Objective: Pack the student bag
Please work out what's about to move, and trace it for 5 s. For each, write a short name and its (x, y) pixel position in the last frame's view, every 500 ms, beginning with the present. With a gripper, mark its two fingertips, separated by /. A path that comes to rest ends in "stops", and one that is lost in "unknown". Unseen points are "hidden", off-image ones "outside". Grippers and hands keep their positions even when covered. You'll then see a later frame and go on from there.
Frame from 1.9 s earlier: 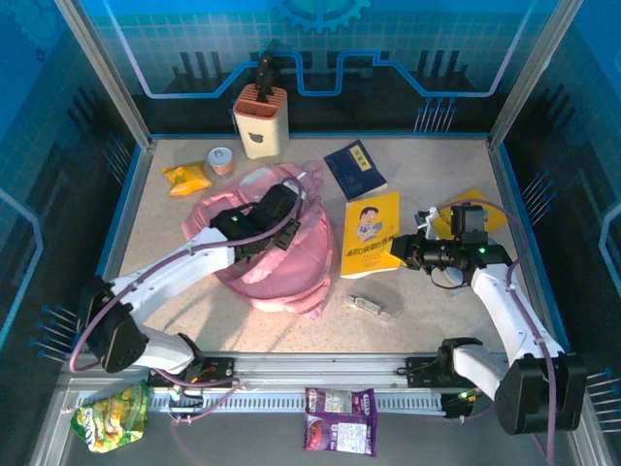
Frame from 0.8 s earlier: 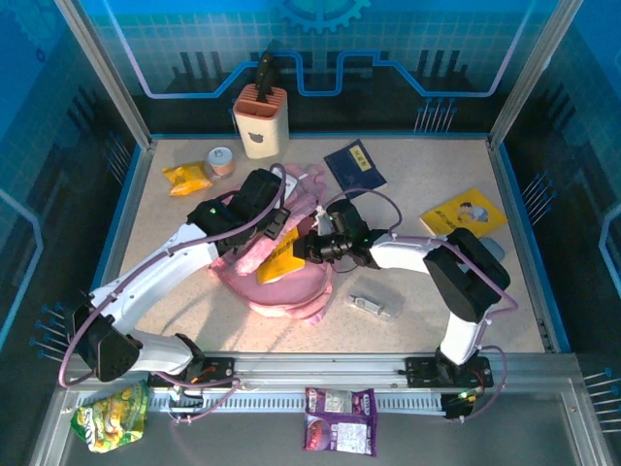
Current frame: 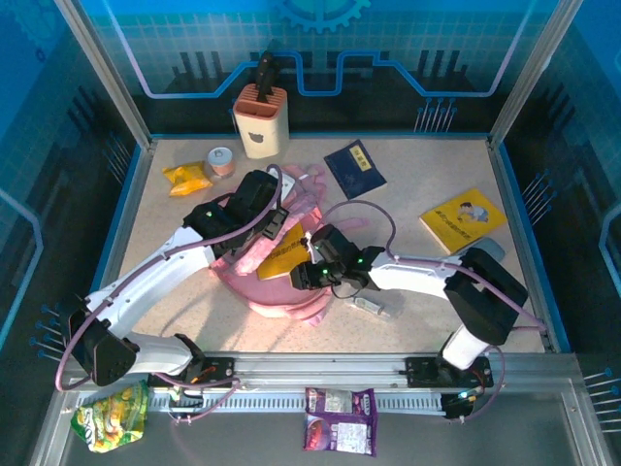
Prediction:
yellow book: (274, 243) (270, 234) (269, 231) hidden hidden hidden hidden hidden hidden hidden hidden
yellow book: (463, 220) (463, 220) (463, 220) (463, 220) (463, 220) (463, 220) (450, 218) (433, 214) (417, 210) stops
robot's left gripper: (272, 207)/(272, 207) (271, 206)/(272, 206) (270, 212)/(270, 213) (279, 233)/(300, 237) (323, 256)/(349, 261) (330, 253)/(361, 261) (346, 252)/(376, 260) (349, 249)/(380, 257) (348, 251)/(379, 258) (354, 247)/(385, 252) (372, 236)/(400, 234)
robot's right gripper: (294, 280)/(303, 278) (289, 251)/(292, 250) (305, 257)/(317, 252) (369, 227)/(399, 230) (438, 212)/(469, 229) (467, 214)/(495, 235) (467, 211)/(494, 229) (453, 205)/(482, 219) (417, 207)/(443, 214) (401, 224)/(431, 232) (404, 225)/(434, 239)

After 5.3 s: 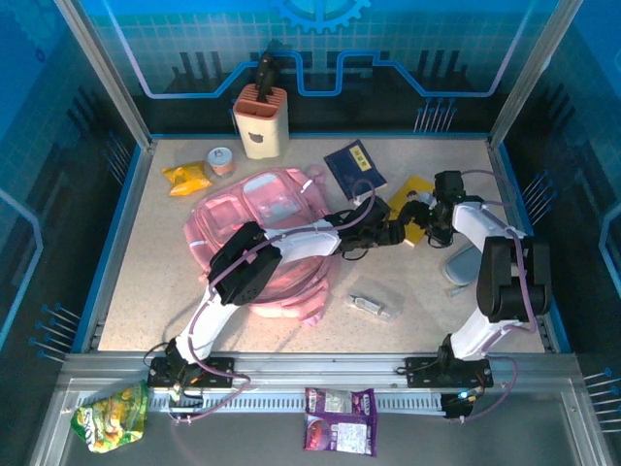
yellow book: (412, 211) (410, 210) (409, 211) (409, 211) (407, 212) (406, 218) (402, 245) (399, 253) (399, 254) (397, 254) (394, 253)
robot's left gripper: (373, 236)/(397, 232) (359, 231)/(382, 226) (353, 225)/(376, 220) (351, 226)/(373, 220) (326, 210)/(349, 202) (315, 214)/(340, 206) (318, 228)/(342, 219) (351, 262)/(373, 256) (371, 260)/(392, 253) (367, 259)/(383, 254) (365, 257)/(377, 253)
robot's right gripper: (404, 221)/(430, 236) (395, 231)/(412, 240) (401, 244)/(408, 247) (401, 249)/(414, 253) (373, 210)/(399, 214) (374, 210)/(395, 212) (374, 250)/(391, 251) (399, 252)/(422, 261) (406, 257)/(430, 269) (397, 261)/(418, 272) (395, 258)/(415, 269)

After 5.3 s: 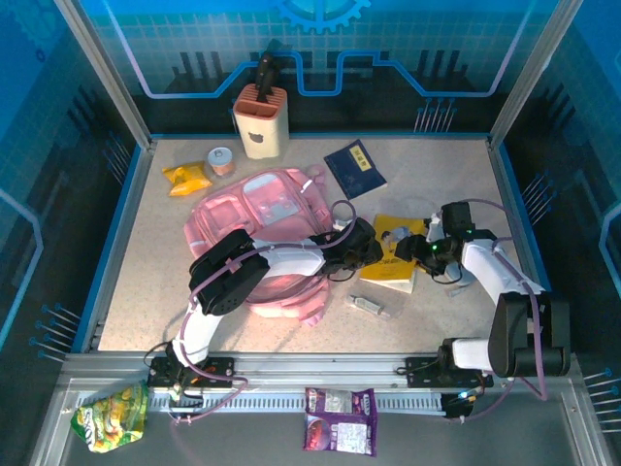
yellow book: (392, 252) (391, 251) (390, 249) (376, 236) (350, 225) (338, 218) (338, 214) (345, 206) (341, 207) (364, 217) (378, 227)
robot's left gripper: (365, 257)/(377, 253) (365, 257)/(376, 253) (359, 254)/(377, 248) (317, 240)/(344, 228) (305, 245)/(324, 230) (315, 233)/(319, 229) (320, 223)/(322, 221) (325, 218)/(327, 216) (320, 221)/(322, 220) (298, 243)/(314, 241) (283, 259)/(302, 266)
robot's right gripper: (396, 255)/(412, 264) (403, 254)/(408, 257) (405, 252)/(406, 252) (401, 236)/(402, 237) (367, 228)/(367, 228) (358, 230)/(359, 231) (356, 229)/(370, 242) (351, 224)/(358, 237) (356, 231)/(357, 233) (376, 237)/(377, 238) (391, 248)/(393, 250)

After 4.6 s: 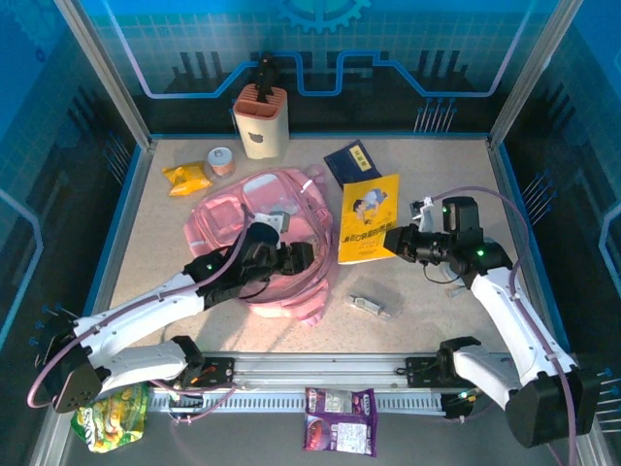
yellow book: (369, 219) (380, 229) (380, 229) (380, 230) (363, 239) (327, 257) (293, 260) (273, 248) (272, 247) (270, 244) (267, 236)
robot's left gripper: (293, 249)/(311, 250) (284, 260)/(303, 268) (291, 257)/(308, 268) (298, 254)/(298, 254) (281, 226)/(282, 226) (273, 210)/(273, 210) stops
robot's right gripper: (380, 240)/(382, 242) (391, 249)/(394, 251) (391, 250)/(394, 251) (391, 250)/(393, 252) (380, 256)/(383, 257) (345, 275)/(347, 277) (309, 276)/(312, 277) (285, 253)/(296, 257) (292, 278)/(309, 277) (279, 282)/(287, 280) (276, 273)/(288, 271)

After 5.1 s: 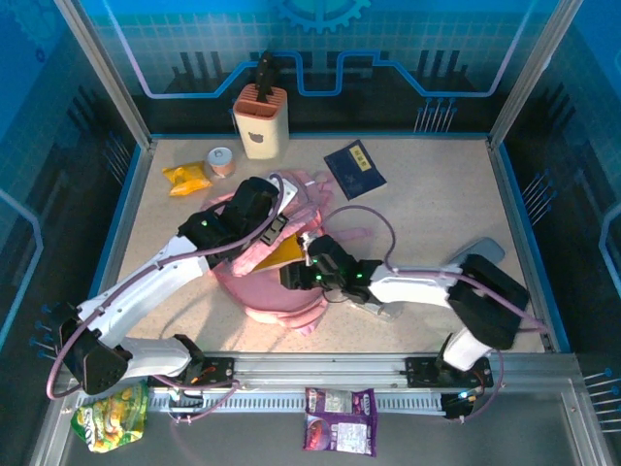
pink backpack: (263, 247) (259, 249) (254, 251) (249, 253) stops
dark blue notebook: (355, 170) (355, 170) (355, 170) (355, 170) (355, 170) (354, 171) (365, 182) (367, 183) (367, 184) (366, 185) (370, 194)
robot's left gripper: (273, 210)/(274, 210) (265, 229)/(265, 229) (257, 251)/(268, 255) (281, 239)/(301, 238) (298, 230)/(318, 226) (301, 228)/(322, 223) (305, 233)/(326, 227) (322, 238)/(344, 234) (333, 231)/(354, 227) stops
robot's right gripper: (282, 274)/(296, 270) (330, 252)/(359, 247) (346, 218)/(376, 220) (359, 188)/(389, 190) (362, 180)/(386, 183) (368, 190)/(385, 191) (381, 231)/(394, 231) (379, 216)/(398, 217) (372, 199)/(392, 202) (374, 203)/(386, 205) (382, 210)/(390, 211)

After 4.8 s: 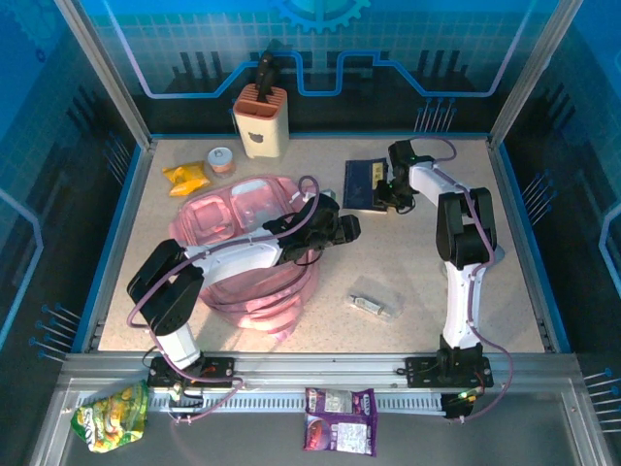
dark blue notebook: (366, 185) (376, 206) (376, 218) (377, 231) (377, 234) (376, 231) (374, 230) (369, 233) (364, 238) (362, 240) (363, 229)
robot's left gripper: (333, 231)/(354, 226) (332, 230)/(354, 226) (347, 235)/(364, 232) (351, 247)/(361, 246) (351, 248)/(359, 247) (351, 248)/(359, 247) (338, 247)/(353, 245) (327, 247)/(346, 235) (340, 253)/(354, 234) (344, 246)/(353, 231) (349, 231)/(350, 228)
robot's right gripper: (378, 205)/(388, 207) (389, 227)/(396, 229) (391, 255)/(403, 258) (382, 252)/(399, 258) (383, 241)/(398, 246) (390, 240)/(395, 242) (388, 233)/(389, 234) (384, 230)/(384, 230) (381, 240)/(382, 240) stops

